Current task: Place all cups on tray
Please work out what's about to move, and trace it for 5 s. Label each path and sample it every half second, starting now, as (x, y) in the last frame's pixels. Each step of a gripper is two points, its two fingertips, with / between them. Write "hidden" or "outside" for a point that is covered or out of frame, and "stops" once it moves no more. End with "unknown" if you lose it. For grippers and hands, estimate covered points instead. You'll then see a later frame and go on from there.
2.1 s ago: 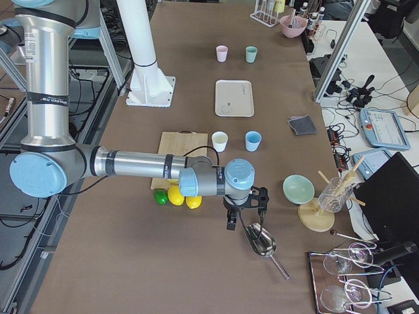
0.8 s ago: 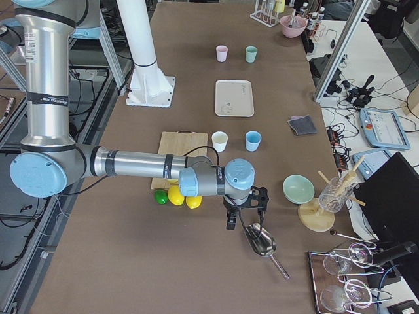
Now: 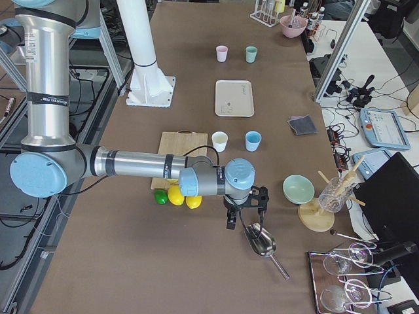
robot's left gripper: outside outside outside outside outside outside/(247, 5) (254, 11)/(252, 15) (253, 16)/(252, 21) (252, 19)/(251, 23) (247, 24)/(246, 29) (234, 34)/(232, 39)
robot's right gripper: (233, 201)/(230, 223) (234, 199)/(231, 221) (235, 196)/(233, 218) (237, 192)/(235, 215) (239, 191)/(237, 213) (241, 175)/(240, 196) (246, 144)/(245, 162) (233, 131)/(234, 148) (222, 134)/(222, 150) (218, 138)/(219, 154) (218, 140)/(218, 155)

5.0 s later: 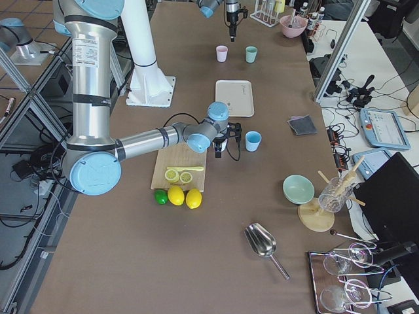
white cup: (219, 141) (223, 134) (226, 128) (230, 121) (234, 108) (231, 105) (228, 103) stops
pink cup: (222, 54) (222, 54) (222, 54) (222, 54) (222, 54) (224, 54) (226, 55) (226, 60) (223, 67) (222, 73) (222, 76)
robot's left gripper: (234, 34)/(232, 39) (229, 36)/(227, 41) (229, 36)/(227, 41) (228, 37)/(226, 41) (224, 43)/(222, 47) (223, 47)/(222, 48) (225, 49)/(225, 49) (229, 52)/(229, 52) (227, 60)/(227, 60) (220, 70)/(220, 71) (221, 73)/(221, 73)
robot's right gripper: (218, 140)/(218, 155) (217, 141)/(218, 153) (219, 140)/(219, 141) (228, 125)/(228, 125) (232, 112)/(232, 113) (230, 105)/(230, 105) (226, 103)/(226, 104) (226, 103)/(226, 104) (231, 101)/(230, 106) (247, 92)/(244, 106) (255, 115)/(256, 130)

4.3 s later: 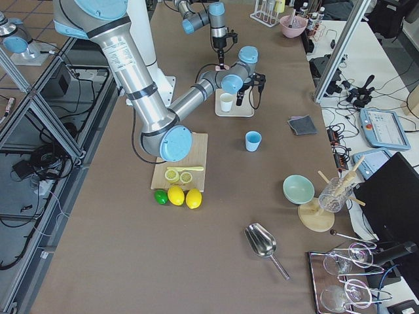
blue cup: (253, 141) (253, 141) (253, 141) (253, 141) (253, 141) (253, 141) (253, 141) (253, 140) (254, 134) (256, 128) (254, 121)
pink cup: (222, 72) (222, 75) (221, 78) (221, 80) (221, 80) (221, 80) (224, 81) stops
robot's left gripper: (222, 67)/(222, 67) (220, 73)/(220, 73) (221, 73)/(221, 74) (221, 73)/(221, 73) (220, 74)/(220, 74) (221, 74)/(221, 75) (224, 74)/(224, 74) (226, 75)/(226, 75) (227, 73)/(227, 76) (230, 66)/(230, 73) (247, 51)/(245, 58)
robot's right gripper: (240, 93)/(238, 105) (254, 104)/(254, 119) (253, 131)/(255, 146) (250, 139)/(252, 153) (249, 140)/(251, 154) (248, 140)/(250, 154) (247, 140)/(249, 154) (247, 139)/(249, 154) (248, 140)/(250, 151) (254, 137)/(254, 137) (259, 117)/(259, 118)

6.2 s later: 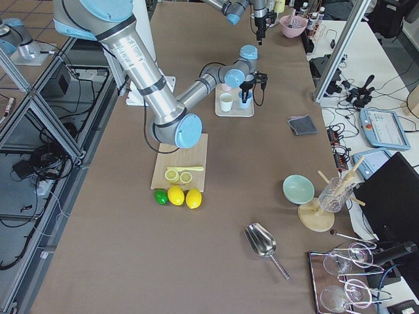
green cup: hidden hidden hidden hidden hidden (258, 55) (250, 71) (246, 78) (243, 82) stops
robot's left gripper: (263, 36)/(260, 43) (259, 37)/(255, 43) (255, 41)/(252, 47) (252, 46)/(250, 50) (255, 46)/(255, 46) (259, 48)/(259, 48) (249, 66)/(249, 66) (242, 77)/(242, 77) (245, 71)/(245, 74) (258, 37)/(257, 42) (265, 11)/(263, 17)
robot's right gripper: (244, 102)/(244, 102) (245, 103)/(245, 104) (247, 101)/(246, 104) (254, 91)/(251, 103) (258, 95)/(255, 108) (255, 113)/(254, 128) (253, 135)/(253, 151) (248, 151)/(249, 168) (248, 163)/(248, 182) (252, 174)/(251, 194) (246, 187)/(244, 207)

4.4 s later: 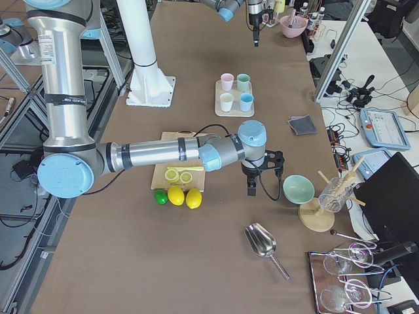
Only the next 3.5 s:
robot's left gripper: (257, 40)/(256, 46) (265, 13)/(263, 19) (258, 1)/(257, 8) outside outside outside stops
robot's right gripper: (252, 172)/(252, 192) (246, 186)/(244, 206) (246, 195)/(242, 216) (242, 206)/(236, 228) (240, 187)/(233, 208) (236, 185)/(231, 207) stops

